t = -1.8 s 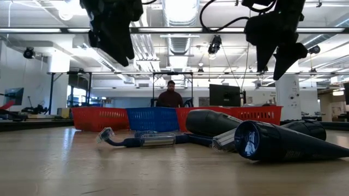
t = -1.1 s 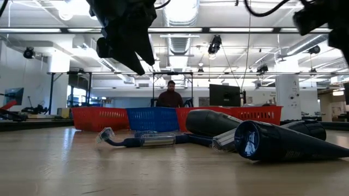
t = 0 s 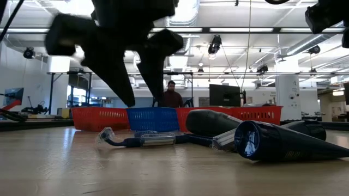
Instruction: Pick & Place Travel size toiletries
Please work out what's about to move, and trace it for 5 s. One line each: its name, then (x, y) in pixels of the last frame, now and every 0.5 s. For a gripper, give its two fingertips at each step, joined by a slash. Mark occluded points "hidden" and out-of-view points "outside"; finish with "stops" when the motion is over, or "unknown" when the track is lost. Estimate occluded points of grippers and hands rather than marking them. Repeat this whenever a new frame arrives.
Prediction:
blue razor with clear cap: (155, 137) (155, 137) (155, 137) (156, 137) (161, 118) (171, 73) (166, 101) (163, 105) (161, 107) (160, 110) hidden
robot's left gripper: (158, 100)/(134, 105) (158, 115)/(132, 119) (158, 127)/(132, 132) (156, 141)/(140, 144) (149, 132)/(148, 132) (170, 75)/(171, 75) (163, 100)/(164, 100) (161, 105)/(162, 105) (164, 104)/(164, 104) (154, 113)/(155, 113) (149, 118)/(153, 118)

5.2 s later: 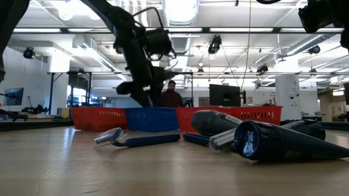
blue razor with clear cap: (136, 139) (136, 139) (136, 139) (136, 139) (139, 117) hidden hidden hidden hidden hidden hidden
robot's left gripper: (152, 112)/(159, 111) (139, 87)/(146, 84) (130, 105)/(147, 99) (140, 141)/(154, 143) (147, 143)/(147, 143) (161, 76)/(161, 76) (165, 103)/(165, 103) (156, 113)/(161, 113) (170, 72)/(166, 69) (195, 100)/(175, 106) (215, 135)/(198, 141)
robot's right gripper: outside outside outside outside outside outside (348, 67)/outside (342, 67)/outside (344, 67)/(348, 77) (345, 67)/outside (346, 65)/outside

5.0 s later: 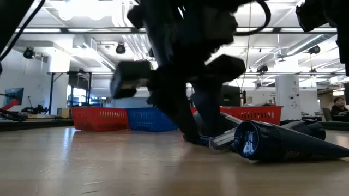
blue razor with clear cap: (210, 140) (195, 114) (180, 87) (163, 89) (159, 103) hidden hidden hidden hidden hidden hidden
dark gray bottle: (220, 125) (220, 126) (220, 126) (220, 126) (220, 126) (220, 126) (220, 126) (220, 126) (220, 126) (247, 88) (265, 79)
robot's left gripper: (215, 135)/(198, 141) (198, 144)/(188, 146) (176, 108)/(176, 108) (164, 82)/(164, 82) (157, 106)/(158, 106) (156, 99)/(164, 97) (141, 54)/(144, 48) (117, 59)/(117, 53) (116, 60)/(116, 54) (124, 53)/(124, 46) (126, 51)/(127, 44)
robot's right gripper: (346, 65)/outside (345, 65)/outside (346, 68)/outside (347, 69)/outside (348, 71)/outside (311, 48)/(319, 76) (232, 77)/(255, 96) (215, 122)/(235, 124) (210, 147)/(229, 147) (219, 90)/(234, 93) (249, 84)/(265, 87)

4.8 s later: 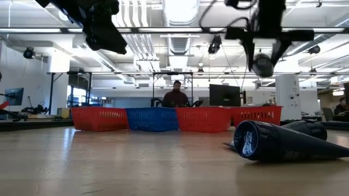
dark gray bottle: (263, 65) (267, 97) (268, 107) (267, 108) (267, 108) (267, 108) (267, 108) hidden (267, 108) stops
dark navy squeeze tube: (285, 134) (285, 134) (285, 134) (285, 134) (285, 134) (285, 134) (284, 134) (282, 134) (257, 108) (221, 96) (196, 102)
robot's left gripper: (125, 52)/(126, 46) (126, 51)/(127, 44) (126, 51)/(127, 44) (126, 52)/(126, 45) (124, 54)/(124, 47) (120, 58)/(121, 52) (120, 60)/(121, 55) stops
robot's right gripper: (251, 70)/(268, 71) (256, 98)/(274, 100) (254, 105)/(277, 106) (247, 86)/(275, 86) (246, 47)/(266, 62) (292, 82)/(279, 93) (302, 130)/(278, 129) (299, 140)/(279, 139) (280, 112)/(278, 112) (196, 83)/(201, 86) (195, 98)/(203, 103)

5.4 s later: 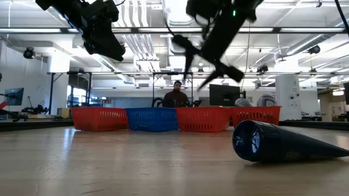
dark navy squeeze tube: (284, 144) (284, 144) (284, 144) (278, 134) (271, 121) (236, 83) (204, 89) hidden hidden hidden hidden
robot's left gripper: (122, 59)/(123, 54) (122, 59)/(123, 54) (120, 64)/(121, 59) (117, 69)/(118, 64) (117, 68)/(119, 63) (120, 65)/(122, 60) (123, 61)/(124, 55) (116, 63)/(117, 56) (119, 57)/(116, 47) (134, 36)/(136, 29) (103, 30)/(107, 26)
robot's right gripper: (184, 84)/(197, 92) (256, 42)/(244, 70) (269, 75)/(224, 96) (310, 160)/(240, 141) (292, 158)/(256, 147) (217, 81)/(218, 82) (203, 81)/(209, 84) (202, 82)/(215, 87) (174, 32)/(185, 47) (176, 25)/(179, 30) (222, 13)/(224, 15)

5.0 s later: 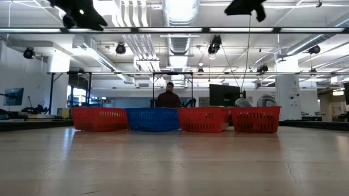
robot's left gripper: (103, 30)/(107, 26) (76, 10)/(81, 6) (60, 20)/(65, 17) (58, 27)/(64, 24) (26, 35)/(38, 35) (28, 68)/(41, 69) (26, 86)/(38, 87) (32, 69)/(44, 69) stops
robot's right gripper: (222, 13)/(224, 15) (249, 22)/(250, 23) (265, 57)/(268, 59) (264, 87)/(269, 88) (265, 83)/(271, 86) (266, 73)/(272, 77) (269, 64)/(274, 69) (270, 62)/(274, 66) (270, 63)/(273, 65) (271, 64)/(272, 65) (269, 67)/(272, 69)

